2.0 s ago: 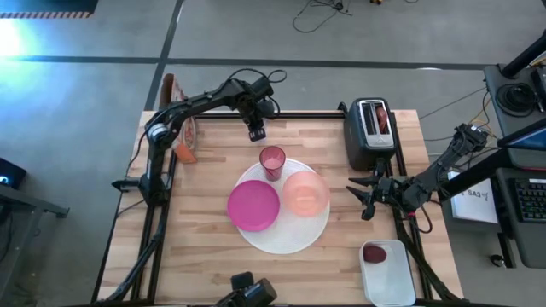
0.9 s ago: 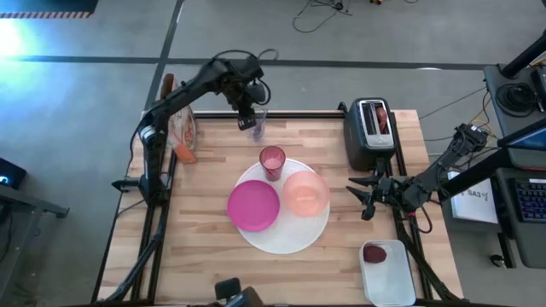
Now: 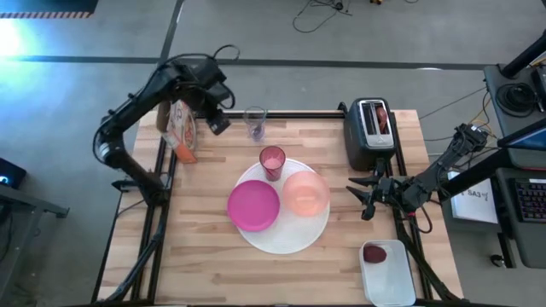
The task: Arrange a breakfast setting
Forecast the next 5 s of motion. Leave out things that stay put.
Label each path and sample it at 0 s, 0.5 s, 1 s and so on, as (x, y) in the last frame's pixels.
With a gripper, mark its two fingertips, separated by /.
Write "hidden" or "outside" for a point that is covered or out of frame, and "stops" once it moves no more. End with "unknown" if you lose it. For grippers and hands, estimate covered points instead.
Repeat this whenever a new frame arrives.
robot's left gripper: (219, 118)/(222, 121) (218, 145)/(220, 148) (226, 170)/(229, 172) (201, 169)/(206, 171) (179, 162)/(191, 164) (178, 156)/(193, 156) (172, 154)/(187, 153) (170, 144)/(185, 142) (175, 140)/(189, 139) (181, 138)/(188, 137) (185, 135)/(185, 135)

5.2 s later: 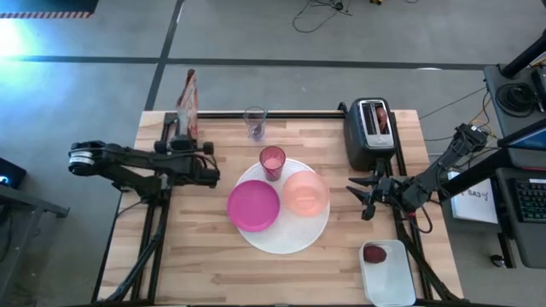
orange cereal box: (188, 114) (195, 107) (196, 97) (209, 110) (230, 147) (256, 195) (258, 198) (270, 201) (267, 209) stops
robot's left gripper: (188, 128)/(188, 128) (194, 117)/(194, 117) (192, 108)/(192, 108) (196, 106)/(196, 106) (212, 144)/(212, 144) (239, 188)/(239, 188) (244, 192)/(244, 192) (256, 200)/(256, 200) (255, 207)/(255, 207) (257, 203)/(257, 203) (261, 199)/(261, 199)

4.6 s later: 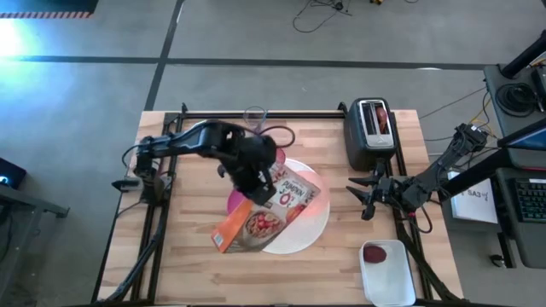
orange cereal box: (267, 209) (267, 211) (264, 217) (264, 217) (271, 215) (276, 214) (278, 214) (279, 214) (281, 214) stops
robot's left gripper: (259, 201)/(259, 201) (262, 196)/(262, 196) (261, 197)/(261, 197) (263, 195)/(263, 195) (269, 189)/(269, 189) (273, 185)/(273, 185) (275, 182)/(275, 182) stops

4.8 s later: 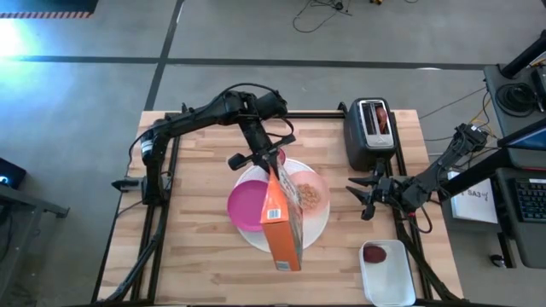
orange cereal box: (282, 216) (285, 216) (288, 216) (291, 216) (294, 216) (288, 219) (271, 221) (264, 216) (261, 208) (258, 203) (233, 196)
robot's left gripper: (278, 180)/(278, 180) (280, 181)/(280, 181) (281, 182)/(281, 182) (283, 182)/(283, 182) (285, 183)/(285, 183) (283, 187)/(283, 187) (269, 198)/(269, 198) (261, 201)/(261, 201) (253, 206)/(253, 206) (242, 199)/(242, 199) (225, 191)/(225, 191)

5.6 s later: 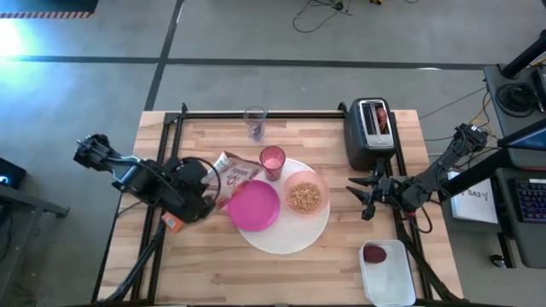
orange cereal box: (213, 188) (217, 171) (218, 144) (212, 128) (202, 125) (194, 118) (193, 117) (193, 116) (194, 116) (194, 115) (198, 114)
robot's left gripper: (209, 184)/(209, 184) (209, 166)/(209, 166) (208, 140)/(208, 140) (203, 127)/(203, 127) (196, 124)/(196, 124) (187, 115)/(187, 115) (188, 112)/(188, 112) (200, 132)/(200, 132) (198, 133)/(198, 132) (195, 136)/(203, 135) (198, 136)/(209, 135)

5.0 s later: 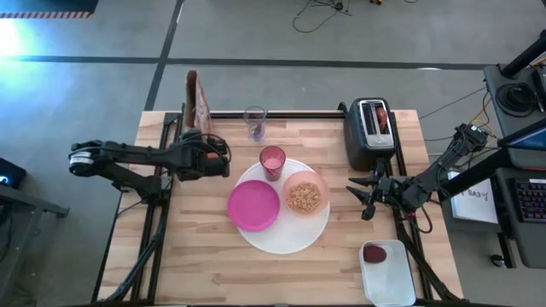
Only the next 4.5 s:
orange cereal box: (198, 114) (197, 117) (197, 118) (197, 118) (197, 118) (198, 118) (198, 117) (190, 117) (178, 119) (180, 119)
robot's left gripper: (198, 136)/(209, 135) (201, 144)/(212, 144) (204, 148)/(215, 149) (213, 156)/(225, 156) (200, 160)/(214, 157) (198, 149)/(212, 145) (200, 144)/(214, 141) (191, 147)/(204, 142) (176, 151)/(188, 144) (177, 153)/(190, 147)

